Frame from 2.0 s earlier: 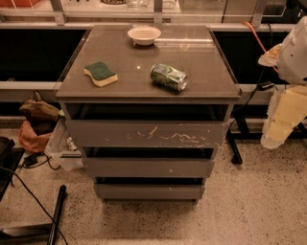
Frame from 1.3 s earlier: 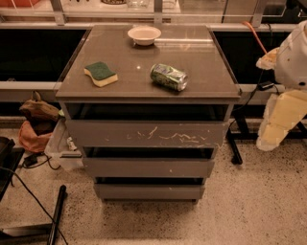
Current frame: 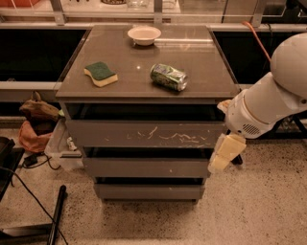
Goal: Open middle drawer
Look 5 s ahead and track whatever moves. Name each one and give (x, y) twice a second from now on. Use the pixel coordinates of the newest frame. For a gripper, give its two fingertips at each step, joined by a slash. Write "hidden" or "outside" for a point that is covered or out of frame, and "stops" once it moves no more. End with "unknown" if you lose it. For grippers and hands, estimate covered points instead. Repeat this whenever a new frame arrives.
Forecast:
robot gripper: (219, 106)/(213, 170) (205, 123)/(197, 183) (195, 136)/(187, 192) (188, 146)/(179, 200) (180, 156)/(171, 207) (171, 171)/(159, 219) (169, 175)/(155, 221) (171, 169)/(153, 212) (173, 161)/(151, 200) (172, 156)/(149, 192) (169, 153)/(147, 187)

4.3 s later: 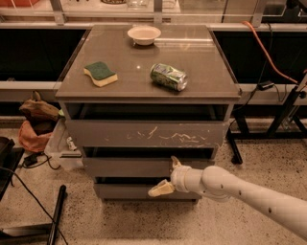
gray middle drawer: (148, 164) (148, 164) (148, 164) (148, 164) (148, 164) (148, 164) (148, 167) (148, 168) (148, 169) stops
robot gripper: (173, 157)/(150, 194) (170, 154)/(148, 189) (168, 151)/(146, 184) (164, 149)/(144, 180) (162, 150)/(143, 182) (161, 152)/(143, 187) (161, 157)/(144, 196) (158, 159)/(142, 200) (158, 162)/(141, 205) (157, 165)/(140, 207) (153, 165)/(138, 207)

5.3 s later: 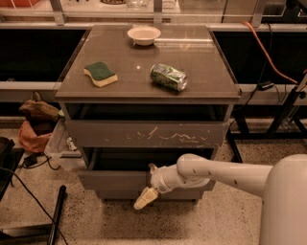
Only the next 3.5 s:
gray middle drawer: (147, 171) (147, 174) (147, 176) (147, 177) (147, 179) (147, 180) stops
robot gripper: (151, 165)/(136, 207) (151, 172)/(136, 215) (152, 175)/(136, 219) (152, 177)/(136, 221) (152, 180)/(136, 224) (152, 183)/(137, 227) (152, 186)/(137, 231) (151, 187)/(135, 235)

